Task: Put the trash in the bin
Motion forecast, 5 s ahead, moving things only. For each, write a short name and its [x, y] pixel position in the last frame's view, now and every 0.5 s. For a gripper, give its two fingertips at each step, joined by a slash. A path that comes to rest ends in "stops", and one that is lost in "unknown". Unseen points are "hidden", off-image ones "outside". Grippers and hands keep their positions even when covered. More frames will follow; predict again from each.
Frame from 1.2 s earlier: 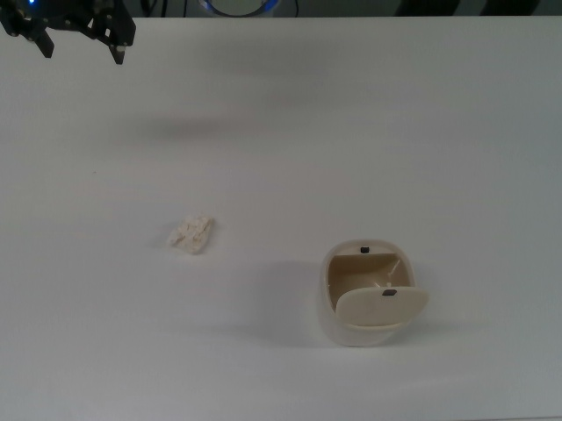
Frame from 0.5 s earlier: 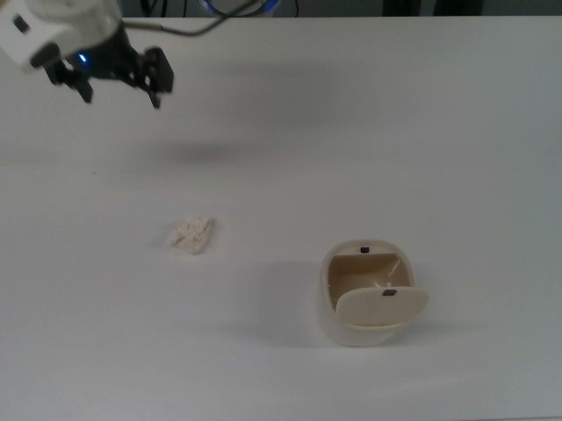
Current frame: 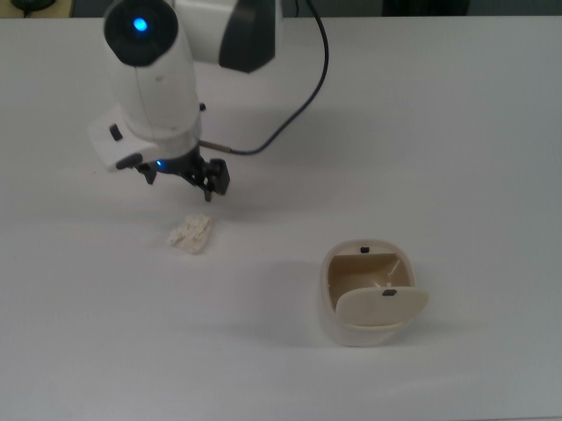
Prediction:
crumpled white tissue: [191, 234] [191, 234] [191, 234] [191, 237] [191, 237] [216, 229] [301, 229] [353, 264] [362, 292] [362, 302] hidden
gripper: [154, 180]/[207, 196] [170, 202]/[216, 225] [174, 214]/[217, 239] [188, 223]/[216, 238] [197, 231]/[204, 234] [223, 226]/[229, 229] [310, 225]/[317, 227] [364, 256]/[378, 260] [350, 254]/[398, 268] [239, 121]/[303, 131] [134, 86]/[200, 88]

